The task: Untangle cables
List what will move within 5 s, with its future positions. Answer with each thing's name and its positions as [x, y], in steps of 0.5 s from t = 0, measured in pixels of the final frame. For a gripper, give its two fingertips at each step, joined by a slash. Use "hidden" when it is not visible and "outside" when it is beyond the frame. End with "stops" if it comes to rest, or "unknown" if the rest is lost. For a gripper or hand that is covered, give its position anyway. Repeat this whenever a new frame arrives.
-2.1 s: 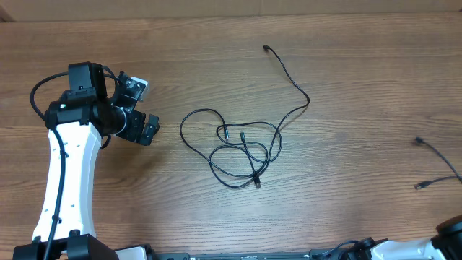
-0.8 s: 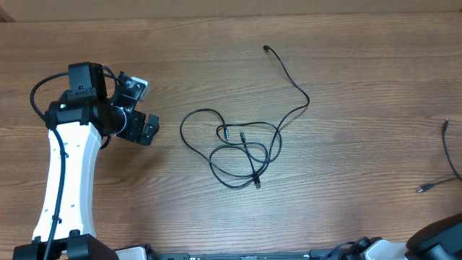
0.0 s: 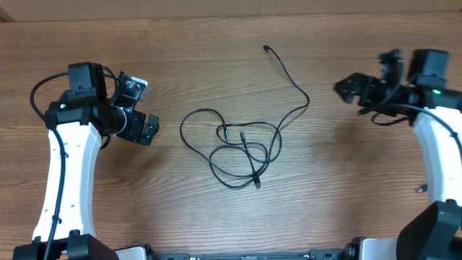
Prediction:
black cable with silver plug: [231, 144] [231, 144] [231, 144] [231, 144] [231, 144] [228, 142] [229, 126] [266, 107] [327, 85] [387, 64] [434, 85]
robot's right gripper: [334, 87]/[361, 95] [277, 120]/[302, 114] [247, 146]/[268, 130] [242, 154]/[260, 140] [243, 162]/[259, 150] [250, 154]/[250, 154] [249, 133]/[249, 133] [238, 55]/[238, 55] outside outside outside

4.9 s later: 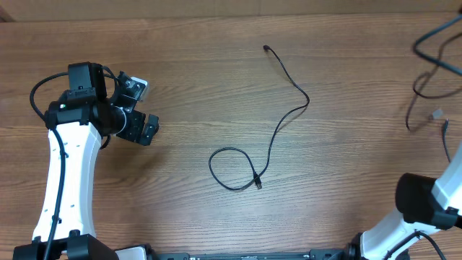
black cable with silver plug: [435, 84] [432, 89] [431, 102] [434, 118] [438, 121] [443, 121] stops
robot's right gripper: outside outside outside outside outside outside [438, 71]/[457, 96] [364, 71]/[386, 89] [294, 93]/[322, 104] [266, 125]/[293, 133] [264, 133]/[279, 136]

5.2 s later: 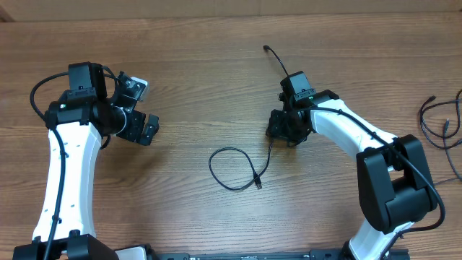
long black USB cable: [264, 137] [265, 139] [309, 102] [352, 65] [380, 51] [398, 51] [413, 52] stops
robot's right gripper: [269, 133]/[277, 136] [275, 139]/[275, 140] [283, 81]/[283, 81] [361, 0]/[361, 0] outside outside [438, 27]/[439, 27] [414, 37]/[442, 57] [423, 18]/[454, 40] [403, 0]/[432, 26] [324, 42]/[358, 54]

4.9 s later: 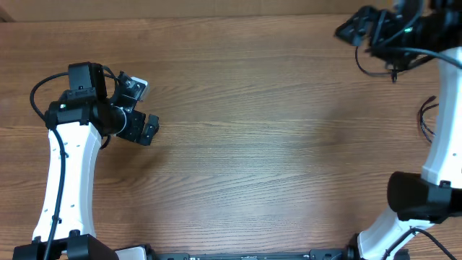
robot's right gripper: [336, 35]/[368, 50] [301, 50]/[337, 54] [275, 67]/[311, 65] [256, 74]/[291, 71] stops

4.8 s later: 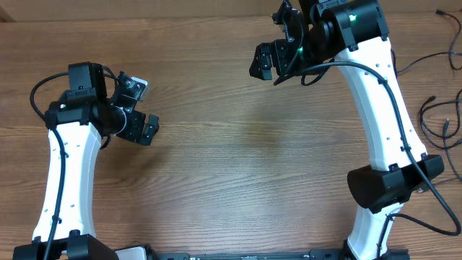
robot's left gripper: [124, 116]/[158, 128] [125, 117]/[159, 128] [133, 105]/[168, 113] [134, 132]/[171, 138] [134, 141]/[172, 144] [131, 149]/[170, 153] stops

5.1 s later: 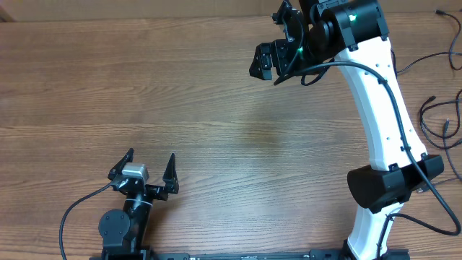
robot's right gripper: [253, 72]/[288, 69] [253, 72]/[288, 69] [256, 69]/[292, 65] [267, 43]/[308, 34] [265, 66]/[302, 55] [285, 93]/[321, 82] [311, 108]/[350, 98] [315, 134]/[350, 125] [318, 140]/[354, 132] [320, 146]/[355, 139] [321, 149]/[357, 142]

